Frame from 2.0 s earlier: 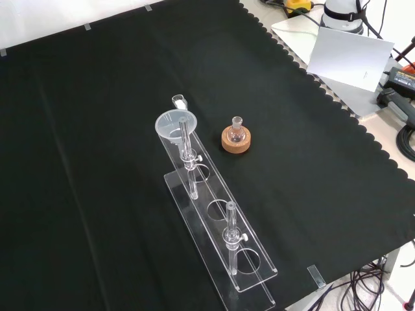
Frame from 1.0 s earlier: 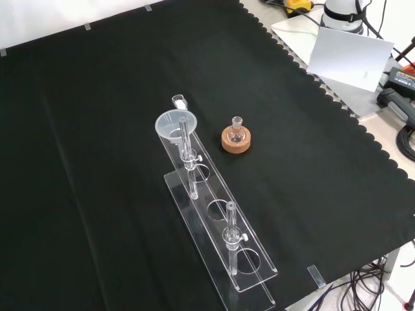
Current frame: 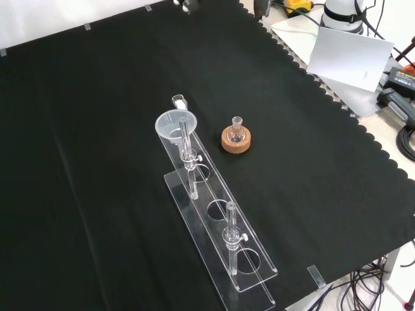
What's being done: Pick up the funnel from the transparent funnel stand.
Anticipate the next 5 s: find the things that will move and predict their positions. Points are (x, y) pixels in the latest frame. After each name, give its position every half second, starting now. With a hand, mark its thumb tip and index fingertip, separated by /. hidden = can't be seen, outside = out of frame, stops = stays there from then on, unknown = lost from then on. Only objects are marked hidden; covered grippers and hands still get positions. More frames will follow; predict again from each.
white five-fingered robot hand: (259, 19)/(189, 12) (250, 35)/(178, 27) (243, 54)/(170, 51) (236, 63)/(162, 63) (230, 72)/(156, 73) (220, 86)/(147, 91) (214, 97)/(141, 105) (217, 109)/(143, 118) (215, 116)/(144, 127) (213, 122)/(144, 135) (211, 127)/(141, 141)

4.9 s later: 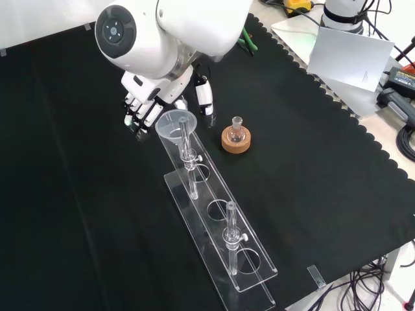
translucent plastic funnel: (176, 128) (176, 128) (176, 128) (176, 128) (176, 128) (176, 128) (178, 127) (180, 126) (180, 126) (181, 124) (182, 120)
white five-fingered robot hand: (210, 126)/(141, 139) (213, 132)/(144, 147) (209, 128)/(140, 143) (209, 128)/(143, 144) (209, 128)/(145, 144) (209, 128)/(146, 143) (211, 130)/(149, 144) (210, 132)/(150, 144) (210, 130)/(151, 141) (210, 127)/(152, 137) (211, 124)/(153, 132)

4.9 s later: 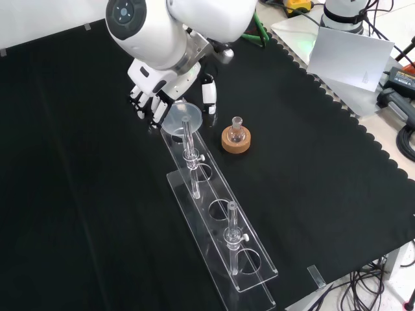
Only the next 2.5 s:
translucent plastic funnel: (182, 121) (183, 116) (184, 111) (182, 104) (182, 94) (182, 86)
white five-fingered robot hand: (211, 125)/(152, 133) (212, 120)/(153, 128) (213, 115)/(153, 122) (212, 108)/(151, 114) (212, 98)/(150, 103) (213, 89)/(149, 95)

